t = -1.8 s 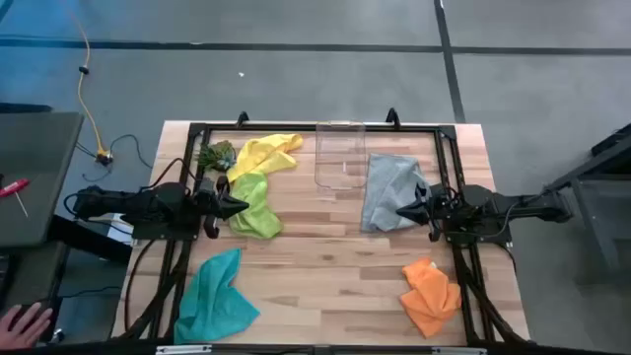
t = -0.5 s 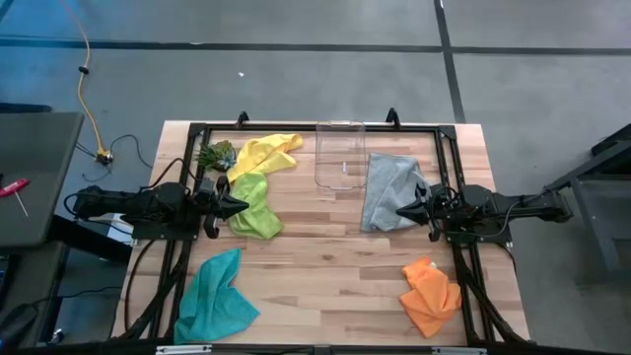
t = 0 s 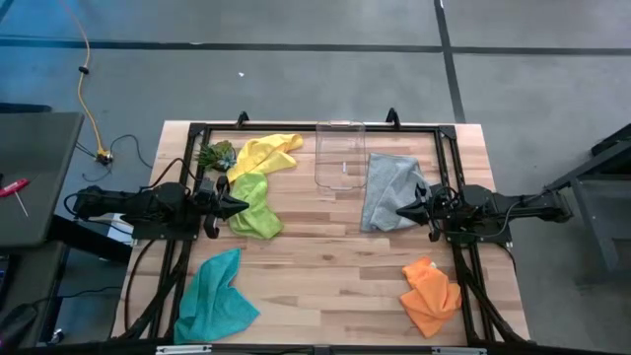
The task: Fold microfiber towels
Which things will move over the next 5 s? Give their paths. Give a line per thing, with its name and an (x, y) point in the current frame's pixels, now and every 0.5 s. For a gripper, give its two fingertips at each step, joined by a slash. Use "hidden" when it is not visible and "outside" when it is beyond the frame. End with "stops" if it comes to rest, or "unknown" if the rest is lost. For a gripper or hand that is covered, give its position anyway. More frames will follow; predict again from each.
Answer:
robot's left gripper: (249, 207)/(249, 207) (249, 207)/(249, 207) (249, 207)/(249, 207) (249, 207)/(249, 207) (236, 179)/(236, 179) (238, 176)/(238, 176) (247, 178)/(247, 178) (251, 179)/(251, 179) (251, 179)/(251, 179) (251, 179)/(251, 179) (252, 173)/(252, 174)
robot's right gripper: (396, 212)/(396, 212) (396, 212)/(396, 212) (396, 212)/(396, 212) (433, 155)/(433, 155) (413, 148)/(413, 148) (398, 138)/(399, 138) (412, 199)/(427, 193) (410, 209)/(423, 202) (411, 212)/(420, 207) (415, 208)/(416, 208) (413, 191)/(413, 191)

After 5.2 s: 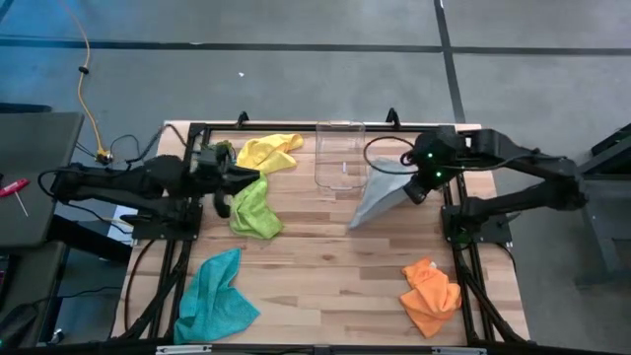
grey microfiber towel: (385, 190) (375, 213) (373, 217) (372, 217) (371, 217) (370, 217) (369, 217) (342, 215) (330, 215) (335, 219) (332, 228)
robot's left gripper: (263, 173)/(263, 176) (297, 203)/(298, 218) (306, 229)/(305, 245) (310, 241)/(309, 257) (313, 228)/(315, 243) (319, 227)/(320, 240) (319, 232)/(319, 233) (286, 220)/(286, 220) (268, 216)/(268, 216) (280, 227)/(280, 227) (279, 229)/(279, 229)
robot's right gripper: (406, 192)/(406, 192) (376, 206)/(376, 206) (370, 208)/(370, 208) (369, 207)/(369, 207) (368, 207)/(368, 207) (367, 207)/(367, 207) (367, 206)/(367, 206) (361, 200)/(361, 200) (373, 196)/(373, 196) (384, 208)/(384, 208) (378, 219)/(378, 219)

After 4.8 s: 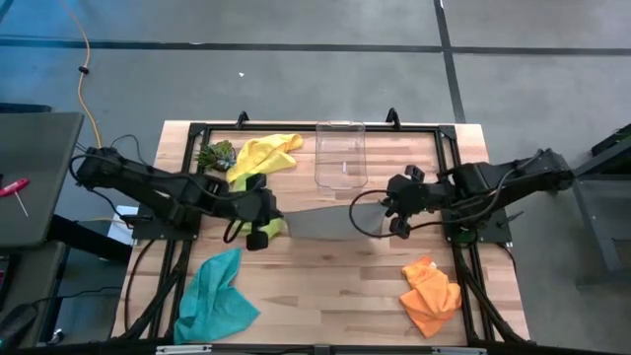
grey microfiber towel: (335, 222) (327, 237) (331, 251) (332, 252) (332, 248) stops
robot's left gripper: (281, 217)/(281, 217) (277, 252)/(277, 252) (279, 285)/(279, 285) (284, 275)/(284, 275) (295, 244)/(295, 244) (292, 234)/(292, 234) (293, 228)/(293, 228) (294, 225)/(294, 227) (283, 215)/(285, 223) (283, 216)/(285, 227) (280, 223)/(280, 232)
robot's right gripper: (383, 204)/(383, 204) (375, 244)/(375, 244) (376, 277)/(376, 277) (379, 272)/(379, 272) (377, 248)/(377, 248) (378, 242)/(378, 242) (377, 236)/(377, 236) (377, 235)/(377, 235) (382, 233)/(391, 227) (396, 238)/(411, 229) (391, 249)/(404, 248)

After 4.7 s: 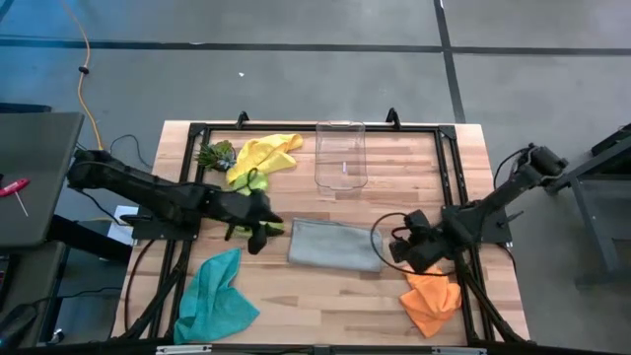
grey microfiber towel: (335, 245) (335, 245) (335, 245) (335, 245) (336, 245) (341, 244) (363, 243) (378, 242) (370, 242) (358, 240) (352, 240)
robot's right gripper: (393, 246)/(406, 241) (385, 249)/(398, 249) (372, 250)/(386, 252) (367, 247)/(380, 251) (372, 246)/(381, 249) (379, 244)/(380, 244) (398, 244)/(398, 244) (417, 239)/(417, 239) (381, 242)/(381, 242) (366, 242)/(366, 242) (353, 233)/(353, 233)

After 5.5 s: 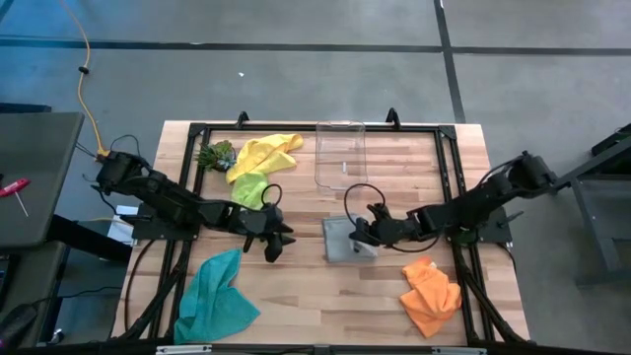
grey microfiber towel: (350, 240) (348, 240) (348, 240) (348, 240) (348, 240) (348, 240) (348, 240) (348, 240) (347, 240) (352, 237) (381, 225)
robot's left gripper: (293, 232)/(295, 241) (293, 232)/(295, 241) (293, 232)/(295, 240) (293, 232)/(295, 241) (297, 240)/(298, 248) (297, 244)/(298, 252) (296, 234)/(295, 243) (294, 225)/(294, 234) stops
robot's right gripper: (348, 236)/(348, 236) (343, 238)/(343, 238) (333, 233)/(338, 236) (347, 236)/(354, 235) (377, 241)/(388, 236) (375, 237)/(386, 235) (363, 235)/(376, 234) (354, 242)/(368, 240) (364, 237)/(367, 237) (372, 233)/(372, 233) (389, 220)/(389, 220)

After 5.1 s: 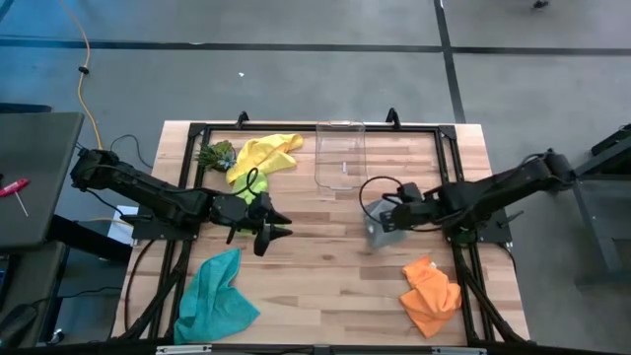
grey microfiber towel: (386, 223) (405, 177) (363, 150) (341, 155) (341, 161) (337, 155) (332, 149) (335, 142) (336, 152) (343, 162) (340, 166)
robot's right gripper: (392, 217)/(392, 217) (410, 170)/(410, 170) (370, 141)/(370, 141) (342, 147)/(342, 147) (348, 152)/(348, 152) (331, 145)/(331, 145) (335, 136)/(335, 136) (341, 135)/(341, 135) (341, 144)/(341, 144) (351, 154)/(351, 154) (343, 157)/(343, 157)

